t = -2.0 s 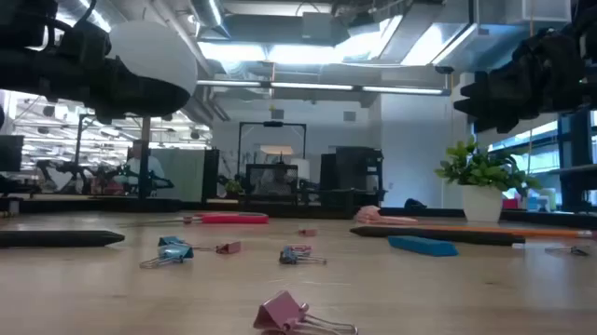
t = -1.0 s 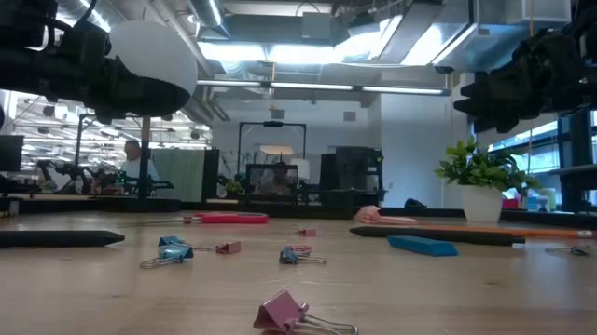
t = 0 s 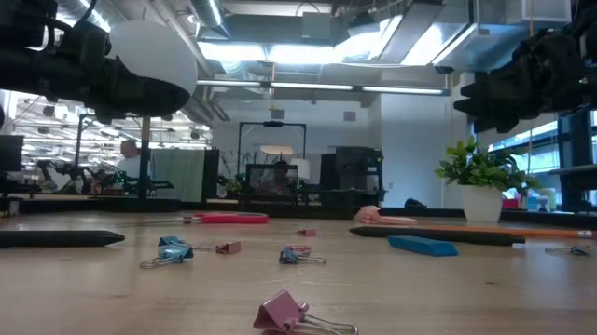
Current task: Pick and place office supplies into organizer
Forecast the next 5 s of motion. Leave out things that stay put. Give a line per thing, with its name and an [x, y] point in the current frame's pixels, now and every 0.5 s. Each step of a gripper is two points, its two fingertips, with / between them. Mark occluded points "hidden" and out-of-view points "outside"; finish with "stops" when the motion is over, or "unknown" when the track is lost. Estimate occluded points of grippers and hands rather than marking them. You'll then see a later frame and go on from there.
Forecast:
robot's right gripper: [459, 94]/[452, 107] [459, 94]/[452, 107] [458, 93]/[452, 107] [458, 90]/[453, 108] [454, 56]/[451, 80] [392, 62]/[401, 81] [357, 130]/[376, 140] [359, 199]/[382, 202] [355, 219]/[375, 220] [361, 220]/[368, 220] [365, 221]/[366, 221]

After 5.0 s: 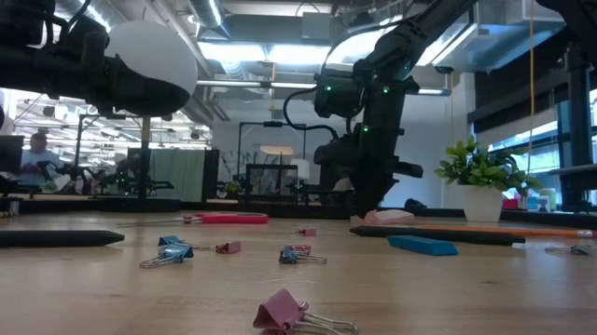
pink sticky note pad: [381, 218] [381, 219] [319, 147] [312, 144] [319, 157] [321, 161] [326, 153] [324, 157] [322, 165] [325, 178] [327, 188]
robot's right gripper: [365, 221]/[366, 221] [363, 214]/[363, 214] [308, 126]/[308, 126] [317, 101]/[317, 101] [322, 143]/[322, 143] [326, 151]/[326, 151] [329, 138]/[329, 138] [331, 141]/[331, 141] [328, 162]/[328, 162] [334, 172]/[334, 172] [330, 177]/[330, 177]

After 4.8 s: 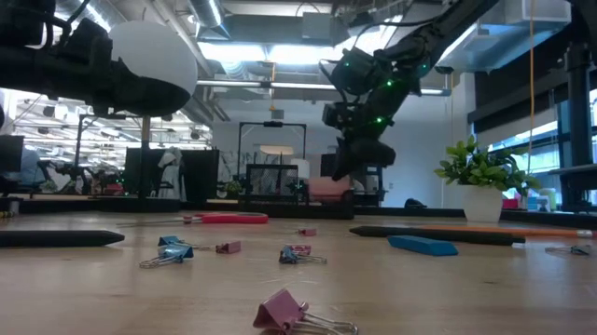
pink sticky note pad: [327, 188] [326, 188] [326, 188] [326, 196] [326, 205] stops
robot's right gripper: [332, 179]/[332, 179] [330, 177]/[330, 177] [330, 181]/[330, 181] [330, 196]/[330, 195] [331, 198]/[329, 193] [317, 132]/[320, 132] [399, 126]/[397, 129] [481, 130]/[477, 134] [559, 177]/[555, 180] [579, 188]/[571, 192] [586, 189]/[572, 193]

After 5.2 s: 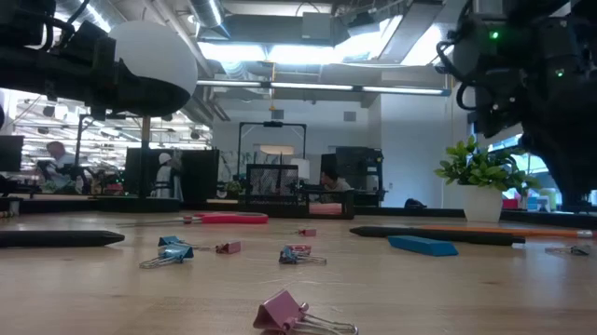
orange pencil: [494, 230] [494, 230] [494, 230] [493, 229] [484, 228] [460, 224] [442, 228] stops
robot's right gripper: [593, 199]/[578, 201] outside/[583, 229] outside/[583, 241] outside/[593, 245] [592, 241]/[590, 241] [538, 212]/[538, 212] [503, 188]/[503, 188] [506, 192]/[500, 193] [517, 224]/[508, 219] [514, 224]/[504, 222] [529, 224]/[519, 223]

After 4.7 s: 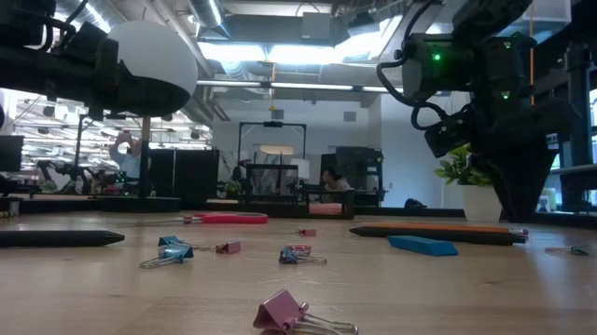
robot's right gripper: [528, 224]/[518, 223] [535, 237]/[523, 234] [510, 239]/[499, 234] [521, 241]/[509, 235] [531, 241]/[517, 236] [527, 241]/[516, 239] [522, 243]/[514, 241] [523, 246]/[521, 246] [519, 230]/[517, 229] [491, 187]/[490, 187] [487, 175]/[486, 176]

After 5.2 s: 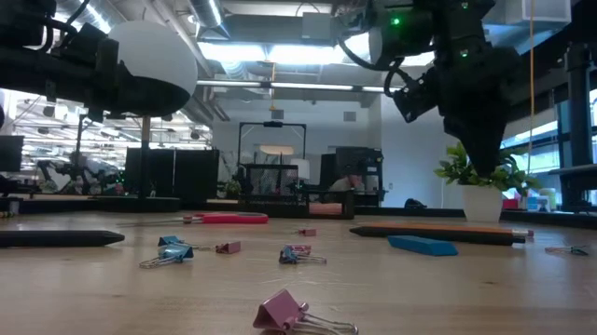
robot's right gripper: [492, 174]/[486, 177] [546, 202]/[532, 201] [536, 204]/[521, 204] [534, 190]/[523, 192] [529, 218]/[517, 216] [540, 233]/[527, 231] [540, 233]/[525, 231] [541, 245]/[530, 242] [532, 244]/[530, 243] [531, 244]/[531, 243] [524, 236]/[524, 236]

